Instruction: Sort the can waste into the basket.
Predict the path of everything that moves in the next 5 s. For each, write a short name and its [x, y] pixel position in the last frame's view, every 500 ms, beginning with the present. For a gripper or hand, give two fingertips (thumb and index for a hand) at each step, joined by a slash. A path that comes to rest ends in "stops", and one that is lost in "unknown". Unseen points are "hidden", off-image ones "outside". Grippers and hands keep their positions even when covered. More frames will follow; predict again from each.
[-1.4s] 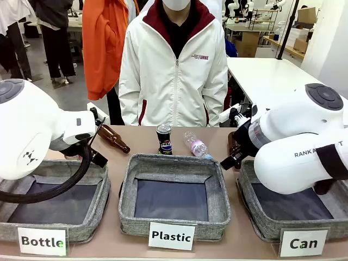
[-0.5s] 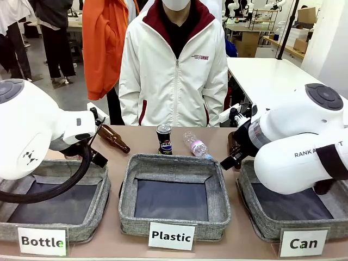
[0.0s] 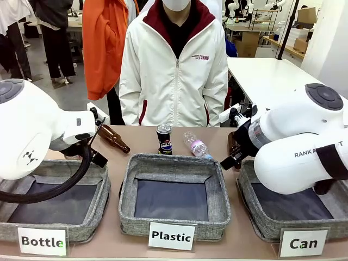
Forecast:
small plastic bottle with pink label: [197, 146] [197, 146] [197, 146] [197, 146] [197, 146] [197, 146] [197, 146] [199, 140] [190, 169] [183, 196] [190, 195]
hand on the right: outside outside outside outside outside [188, 118]/[192, 121] [183, 136]/[190, 140] [187, 130]/[192, 132] [181, 149]/[183, 156] [172, 170]/[176, 185] [189, 100]/[187, 105]
robot's left gripper: [104, 166]/[85, 153] [113, 155]/[96, 149] outside outside outside stops
robot's right gripper: [240, 152]/[222, 165] [247, 155]/[229, 158] [347, 142]/outside outside outside [315, 124]/[303, 107] [272, 124]/[258, 115] outside outside [293, 130]/[290, 118] [333, 130]/[332, 116]

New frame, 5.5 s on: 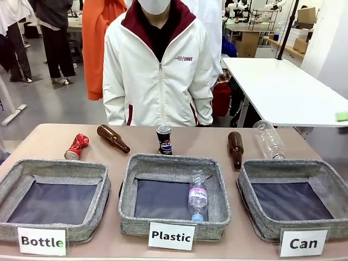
large clear plastic bottle: [270, 141] [270, 141] [270, 141] hidden [270, 141] [270, 141] [276, 136] [265, 141] [250, 149] [234, 157] [219, 165]
hand on the right: outside outside outside outside outside [258, 125]/[273, 129] [259, 132]/[276, 125] [249, 129]/[264, 122] [237, 124]/[248, 119] [225, 118]/[233, 116] [213, 112]/[218, 114]
robot's right gripper: [333, 130]/[331, 116] [233, 129]/[217, 127] [222, 136]/[205, 138] [195, 144]/[179, 157] [177, 137]/[164, 149] [177, 137]/[164, 147] [176, 136]/[164, 144] [170, 143]/[160, 151] [188, 131]/[177, 141] [204, 143]/[193, 156] [204, 143]/[193, 156]

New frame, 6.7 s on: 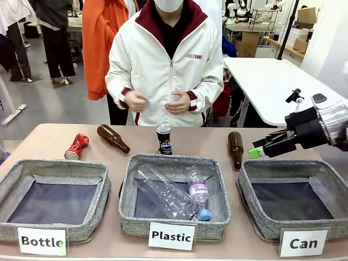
brown glass bottle: [113, 138] [113, 138] [113, 138] [113, 138] [113, 138] [113, 138] [113, 136] [101, 130] [78, 144] [64, 187] [70, 197]
hand on the left: [147, 97]/[146, 102] [164, 105]/[163, 110] [165, 105]/[163, 111] [168, 105]/[166, 111] [165, 108]/[162, 114] [136, 123]/[131, 127] [118, 129]/[111, 134] [105, 122]/[95, 130] [85, 134]/[68, 143] [79, 175]/[50, 185] [81, 186]/[59, 197]
hand on the right: [172, 93]/[165, 104] [160, 98]/[153, 111] [160, 99]/[154, 112] [166, 100]/[160, 113] [171, 100]/[166, 112] [174, 99]/[169, 109] stops
robot's right gripper: [228, 157]/[219, 167] [253, 147]/[249, 154] [238, 139]/[228, 148] [208, 127]/[196, 137] [187, 123]/[178, 133] [183, 123]/[178, 136] [182, 131]/[179, 144] [172, 138]/[169, 151] [161, 140]/[159, 152] [155, 142]/[154, 146] [155, 142]/[155, 143]

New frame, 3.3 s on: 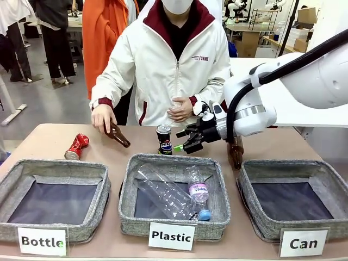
black Pepsi can: [165, 141] [165, 141] [165, 141] [165, 140] [174, 128] [214, 127] [303, 139] [339, 151] [328, 149] [322, 154] [308, 203]
brown glass bottle: [113, 132] [84, 127] [70, 169] [68, 195] [71, 196] [76, 196] stops
hand on the left: [116, 124]/[108, 133] [88, 118]/[76, 126] [81, 159]/[57, 168] [82, 186]/[57, 197] [75, 177]/[58, 185] [115, 124]/[106, 131] outside outside outside outside outside
hand on the right: [172, 99]/[169, 109] [171, 100]/[167, 109] [172, 100]/[169, 110] [173, 101]/[170, 110] [173, 100]/[171, 110] [171, 99]/[169, 109] [164, 99]/[161, 109] [159, 99]/[157, 107] [160, 100]/[157, 108] [178, 108]/[176, 112] [228, 132]/[237, 132]
robot's right gripper: [176, 137]/[173, 149] [164, 139]/[162, 152] [155, 142]/[154, 147] [155, 143]/[154, 144] [160, 133]/[160, 134] [202, 132]/[202, 133] [290, 151]/[290, 152] [337, 169]/[337, 169] [325, 159]/[320, 170] [324, 153]/[317, 171] [324, 151]/[314, 169]

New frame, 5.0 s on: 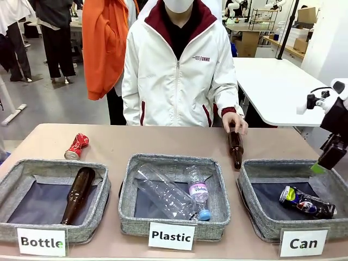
brown glass bottle: [236, 149] [225, 140] [192, 125] [148, 117] [93, 150] [56, 187] [59, 194] [61, 197] stops
hand on the left: outside [158, 117]/[157, 123] [169, 111]/[162, 121] [154, 107]/[141, 121] [106, 139]/[85, 149] [72, 170]/[47, 176] [70, 171]/[52, 178] [105, 134]/[96, 141] outside outside outside
hand on the right: [228, 132]/[237, 132] [221, 125]/[231, 132] [194, 109]/[199, 119] [175, 96]/[171, 106] [172, 93]/[166, 104] [172, 94]/[166, 105] [170, 94]/[165, 105] [168, 94]/[163, 105] [164, 94]/[158, 105] [159, 95]/[154, 104] [157, 95]/[153, 103]
robot's left gripper: outside outside outside outside outside outside outside outside outside [57, 126]/[32, 139] [84, 135]/[60, 137]
robot's right gripper: [324, 151]/[314, 169] [320, 162]/[314, 161] [335, 165]/outside [330, 166]/[342, 155] [333, 166]/[345, 155] stops

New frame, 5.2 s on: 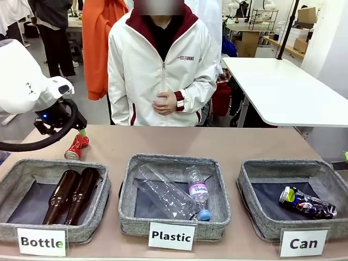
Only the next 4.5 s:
crushed red can: [77, 146] [77, 146] [76, 146] [75, 146] [70, 146] [45, 146] [21, 146] [3, 149] [44, 146] [200, 123]
hand on the right: [157, 95]/[153, 103] [165, 94]/[161, 101] [166, 94]/[163, 101] [168, 94]/[165, 101] [170, 95]/[167, 101] [170, 95]/[167, 100] [171, 95]/[168, 100] [171, 95]/[168, 100] [171, 95]/[168, 100] outside
robot's left gripper: [84, 136]/[61, 139] [89, 151]/[67, 154] [83, 156]/[79, 156] [82, 155]/[82, 155] [80, 157]/[79, 157] [79, 150]/[79, 150] [49, 148]/[49, 148] [6, 177]/[5, 177] [48, 169]/[47, 168] [208, 140]/[207, 140]
robot's right gripper: [332, 167]/[345, 156] [332, 167]/[345, 156] [333, 167]/[345, 156] [333, 167]/[345, 156] [333, 167]/[345, 156] [332, 167]/[345, 156] [333, 167]/[345, 156] [333, 167]/[345, 156] [342, 163]/outside outside

